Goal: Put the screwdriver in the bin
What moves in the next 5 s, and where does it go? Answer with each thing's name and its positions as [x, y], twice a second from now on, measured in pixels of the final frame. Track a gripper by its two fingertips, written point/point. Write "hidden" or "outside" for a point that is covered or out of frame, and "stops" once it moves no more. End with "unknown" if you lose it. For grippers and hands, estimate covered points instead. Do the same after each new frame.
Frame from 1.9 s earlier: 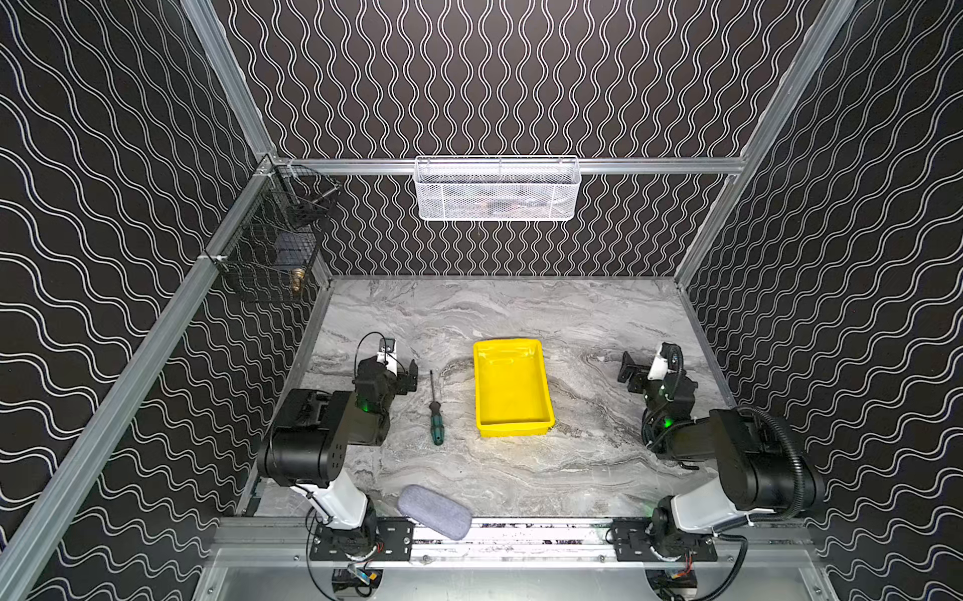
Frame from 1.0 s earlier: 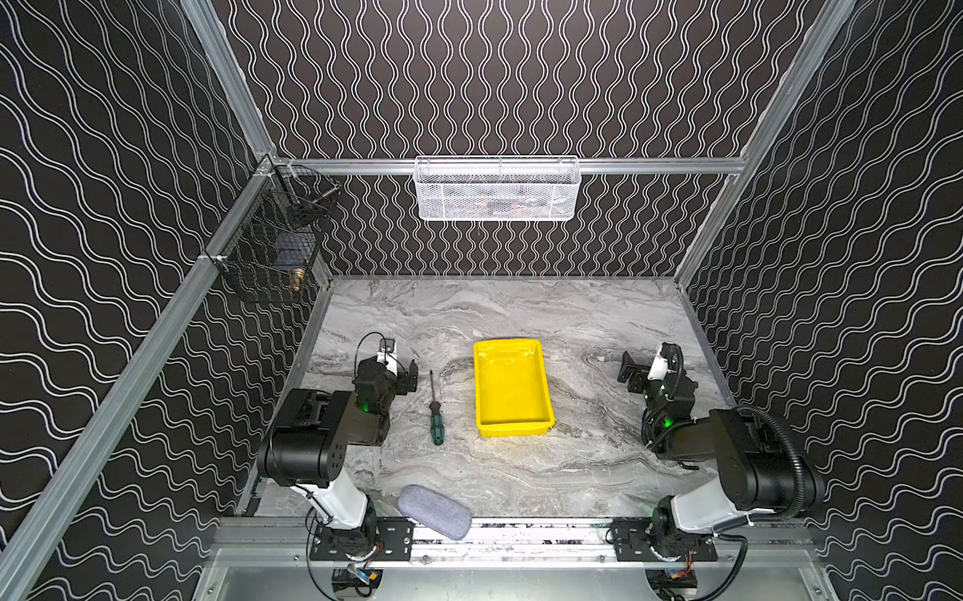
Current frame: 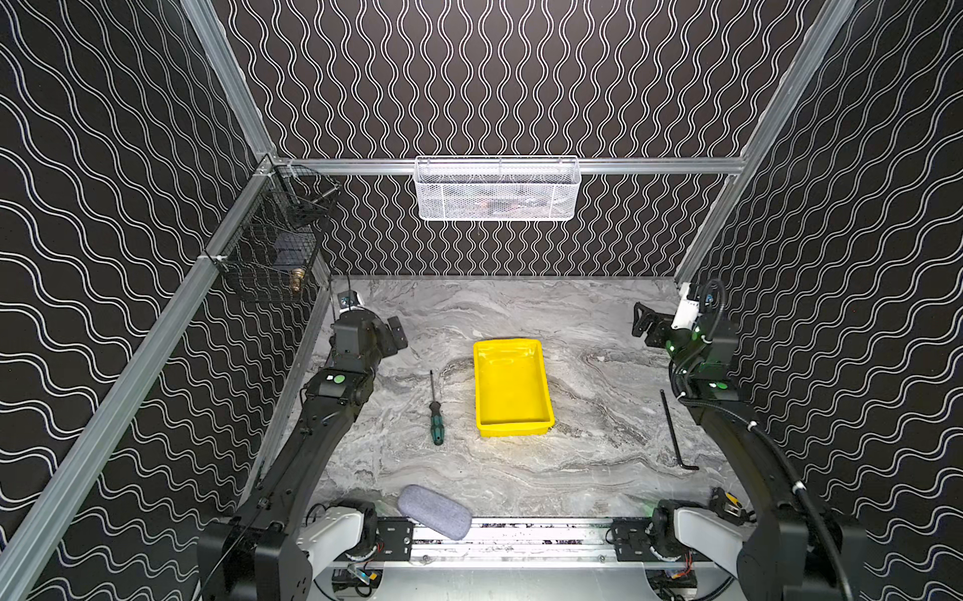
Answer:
left gripper: [396, 319]/[357, 325] [430, 391]/[398, 390] [445, 414]/[414, 412] [444, 418]/[417, 416] [444, 416]/[421, 415] [445, 410]/[426, 409] [443, 410]/[428, 408] stops
right gripper: [633, 308]/[644, 304] [611, 351]/[618, 346] [600, 367]/[606, 362] stops

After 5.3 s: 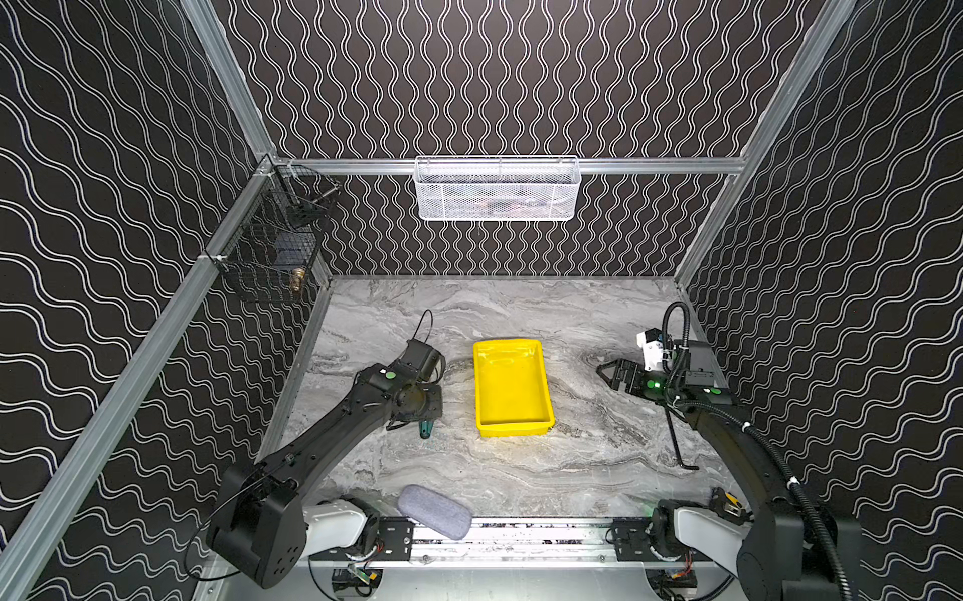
screwdriver with green and black handle: [429, 404] [469, 382] [506, 382] [510, 387] [509, 391] stops
left gripper: [435, 409]/[423, 407] [474, 388]/[462, 384] [511, 388]/[499, 384] [514, 393]/[502, 388] [513, 397]/[501, 393] [513, 398]/[501, 394] [517, 397]/[499, 391] [526, 382]/[499, 374] [517, 358]/[485, 349] [464, 346]/[426, 340] [408, 349]/[367, 349]
right gripper: [596, 370]/[602, 365] [596, 370]/[602, 365] [596, 370]/[602, 365] [594, 371]/[600, 367] [594, 371]/[600, 367] [594, 371]/[600, 367] [594, 370]/[600, 366] [595, 368]/[601, 364] [591, 355]/[597, 350] [586, 331]/[592, 325] [597, 325]/[604, 319]

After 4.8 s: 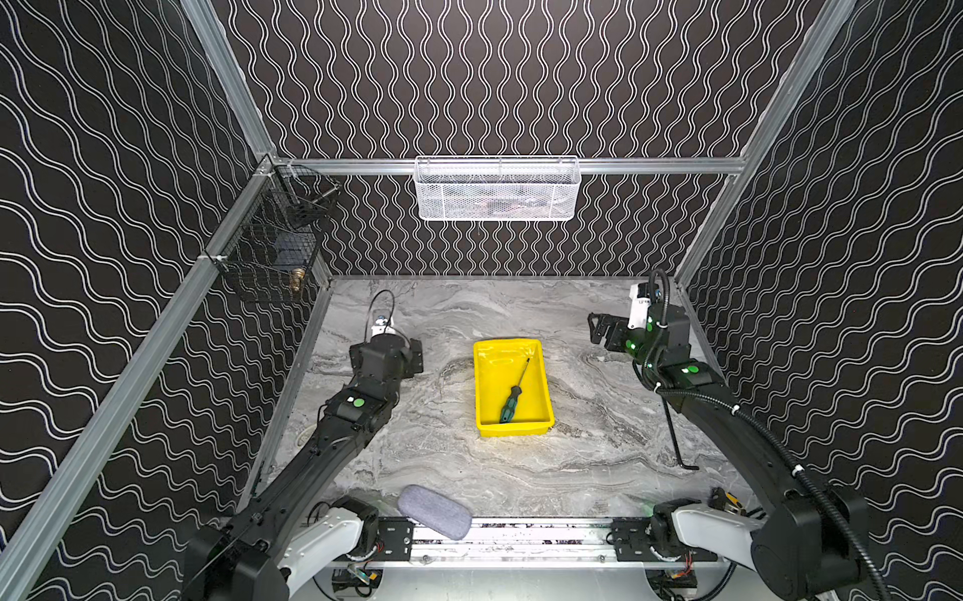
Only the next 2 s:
left gripper: [417, 341]/[375, 340] [397, 358]/[359, 359] [391, 361]/[358, 362] [398, 358]/[365, 358] [409, 361]/[376, 358]
right gripper: [588, 320]/[594, 314] [608, 335]/[620, 329] [620, 354]/[643, 350] [617, 357]/[647, 354] [621, 356]/[652, 353]

